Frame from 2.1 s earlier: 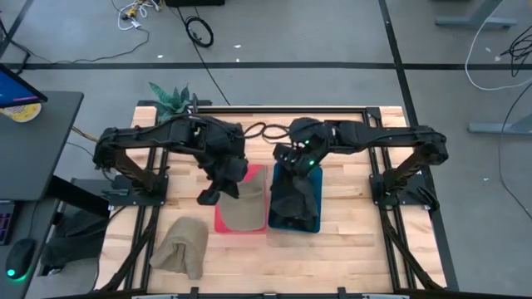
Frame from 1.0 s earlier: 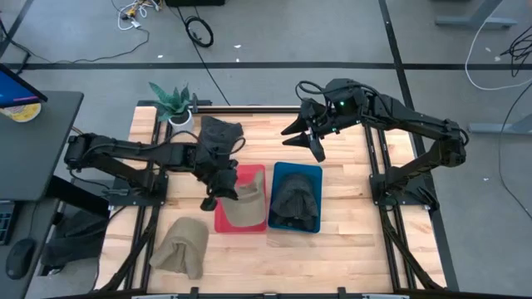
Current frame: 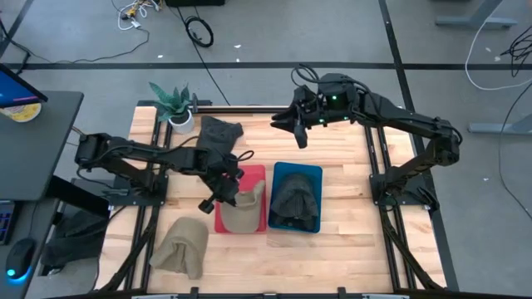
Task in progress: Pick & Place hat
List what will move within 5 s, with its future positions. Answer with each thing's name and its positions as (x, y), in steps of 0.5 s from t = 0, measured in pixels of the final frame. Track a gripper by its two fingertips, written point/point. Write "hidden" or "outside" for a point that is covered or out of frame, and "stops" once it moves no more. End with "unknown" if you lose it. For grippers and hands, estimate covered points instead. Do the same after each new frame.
tan baseball cap: (182, 248) (182, 248) (182, 248) (182, 248) (182, 248) (182, 248) (182, 248) (183, 248) (180, 248) (185, 244) (209, 221)
robot's left gripper: (236, 206)/(236, 206) (235, 202)/(235, 203) (232, 196)/(228, 204) (217, 195)/(212, 206) (196, 217)/(190, 228) (184, 233)/(178, 245) (182, 241)/(178, 253) (190, 242)/(188, 251) (181, 242)/(180, 245) (184, 239)/(184, 239) (208, 208)/(208, 208)
robot's right gripper: (271, 124)/(272, 119) (267, 126)/(268, 121) (265, 124)/(266, 119) (266, 124)/(267, 119) (267, 119)/(268, 114) (267, 126)/(269, 121) (266, 143)/(266, 137) (266, 158)/(266, 152) (266, 155)/(266, 149) (266, 149)/(266, 143) (278, 137)/(279, 132)

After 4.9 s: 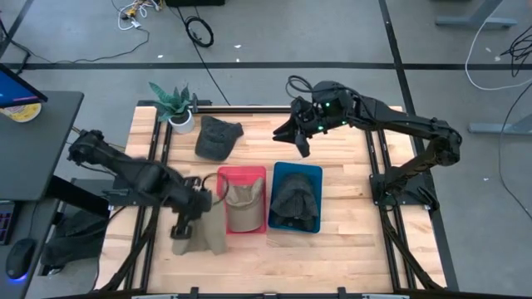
tan baseball cap: (202, 226) (238, 203) (242, 197) (239, 198) (244, 197) stops
robot's left gripper: (201, 218)/(201, 218) (235, 191)/(235, 191) (246, 186)/(246, 186) (241, 190)/(241, 190) (249, 189)/(249, 189) (251, 193)/(251, 194) (247, 184)/(248, 195) (227, 197)/(227, 202) (233, 205)/(233, 206) (235, 210)/(235, 210) (218, 200)/(218, 200)
robot's right gripper: (273, 138)/(274, 133) (297, 120)/(298, 115) (301, 118)/(302, 113) stops

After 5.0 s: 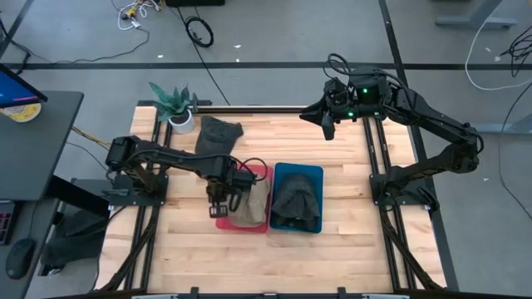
robot's left gripper: (218, 200)/(218, 200) (236, 207)/(236, 207) (231, 202)/(232, 203) (239, 188)/(239, 190) (224, 159)/(226, 165) (214, 133)/(216, 143) (211, 130)/(212, 139) (216, 131)/(217, 139) (218, 134)/(219, 142) (216, 141)/(216, 142) (219, 126)/(219, 126)
robot's right gripper: (300, 116)/(301, 112) (300, 116)/(301, 112) (300, 116)/(301, 112) (299, 116)/(301, 112) (298, 111)/(300, 107) (302, 97)/(305, 93) (296, 89)/(299, 86) (296, 91)/(299, 88) (296, 93)/(299, 90) (296, 95)/(299, 91) (306, 85)/(308, 82)

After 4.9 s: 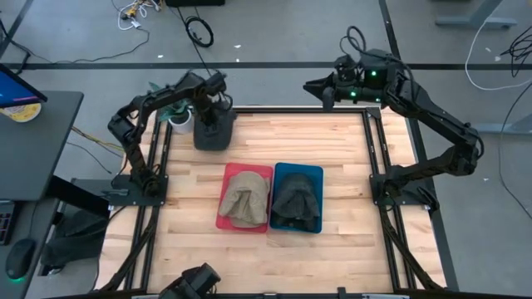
dark grey baseball cap: (214, 127) (242, 135) (266, 145) (277, 165) (287, 185) (293, 198) stops
robot's left gripper: (216, 131)/(216, 132) (242, 118)/(242, 118) (269, 149)/(269, 149) (288, 181)/(288, 181) (297, 190)/(298, 190) (296, 201)/(296, 202) (301, 205)/(301, 205) (301, 207)/(301, 209) (299, 196)/(301, 204) (293, 186)/(295, 194) (284, 151)/(287, 161)
robot's right gripper: (303, 87)/(306, 84) (325, 76)/(327, 73) (347, 76)/(349, 73) (348, 82)/(350, 78) (350, 86)/(351, 83) (350, 87)/(351, 83) (349, 88)/(350, 84) (348, 89)/(350, 85) (348, 89)/(349, 86) (352, 87)/(352, 84) (355, 82)/(355, 80)

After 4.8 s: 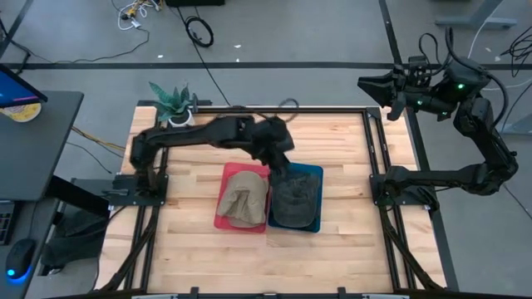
robot's left gripper: (289, 164)/(292, 172) (270, 144)/(272, 155) (240, 135)/(239, 148) (209, 142)/(207, 154) (165, 131)/(163, 141) (156, 130)/(153, 141) (175, 143)/(171, 153) (186, 150)/(182, 159) (190, 154)/(186, 162) (202, 162)/(200, 171) (208, 169)/(207, 179)
robot's right gripper: (357, 83)/(358, 79) (356, 91)/(354, 86) (345, 107)/(343, 99) (375, 105)/(372, 97) (388, 118)/(385, 110) (415, 132)/(411, 124) (403, 143)/(399, 136) (391, 149)/(387, 142) (378, 152)/(374, 146) (337, 168)/(336, 162) (332, 174)/(331, 168)

